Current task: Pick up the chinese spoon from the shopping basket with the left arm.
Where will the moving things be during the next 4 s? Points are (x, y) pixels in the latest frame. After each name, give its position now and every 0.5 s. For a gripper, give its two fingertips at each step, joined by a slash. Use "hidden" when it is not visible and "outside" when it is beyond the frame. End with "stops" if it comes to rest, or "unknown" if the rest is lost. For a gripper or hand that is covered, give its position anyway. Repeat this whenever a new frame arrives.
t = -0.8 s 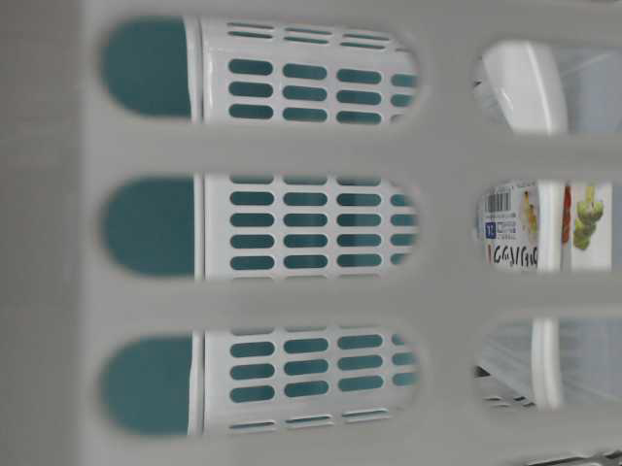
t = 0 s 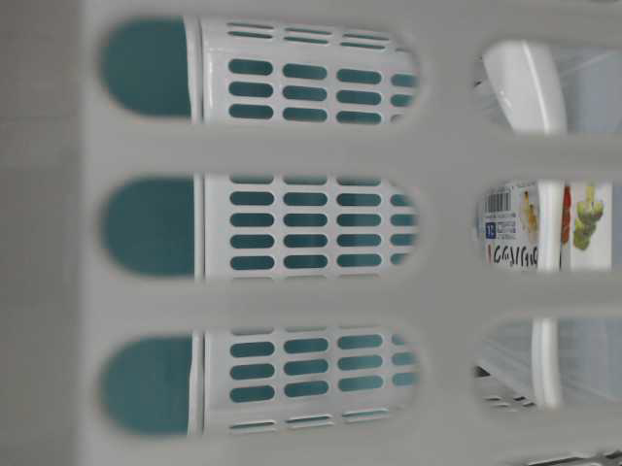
white chinese spoon: (537, 209) (537, 209) (537, 209) (515, 210) (476, 211) (200, 203) hidden hidden hidden
black robot gripper: outside outside (564, 219)/(568, 238) (545, 217)/(547, 235) (514, 213)/(511, 230) (241, 196)/(236, 207) (118, 198)/(115, 207) (111, 203)/(109, 210) (101, 206)/(99, 212)

